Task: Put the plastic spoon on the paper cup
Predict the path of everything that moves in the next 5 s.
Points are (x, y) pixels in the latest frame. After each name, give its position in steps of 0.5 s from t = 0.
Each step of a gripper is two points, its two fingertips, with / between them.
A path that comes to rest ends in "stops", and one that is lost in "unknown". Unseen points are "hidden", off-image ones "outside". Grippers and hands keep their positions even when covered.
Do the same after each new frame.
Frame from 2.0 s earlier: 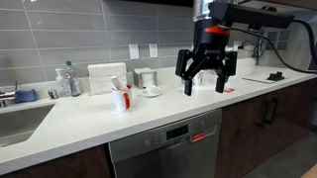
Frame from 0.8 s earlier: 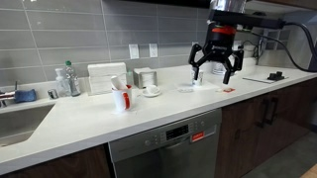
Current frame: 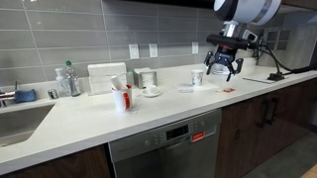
gripper: (227, 81)/(209, 76) (242, 82)/(226, 77) (244, 82)/(228, 77) (244, 79)/(229, 74) (246, 78)/(230, 74) (242, 82)/(227, 78) (237, 82)/(223, 79) (232, 86)/(220, 83) (230, 89)/(220, 86) (227, 90)/(221, 88) (225, 90)/(223, 89)

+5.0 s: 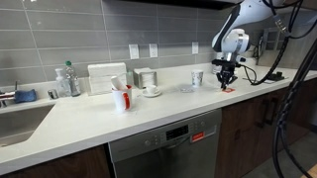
white plastic spoon: (222, 89) (223, 81) (216, 66) (211, 60) (206, 58) (202, 56) (199, 63) (197, 66) (197, 68) stops
gripper: (225, 90)/(223, 89) (226, 83)/(224, 82) (220, 66)/(218, 65) (209, 59)/(208, 58) (209, 59)/(208, 58) (204, 57)/(202, 56) (202, 64)/(200, 63) (200, 66)/(198, 66) (200, 69)/(198, 68) stops

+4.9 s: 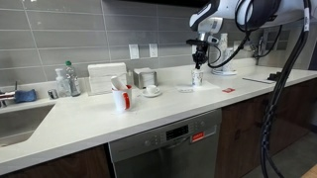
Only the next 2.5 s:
gripper: (199, 70)/(197, 69) (200, 70)/(198, 70) (199, 71)/(198, 70) (201, 71)/(196, 70) (203, 68)/(194, 66) (208, 58)/(196, 57)

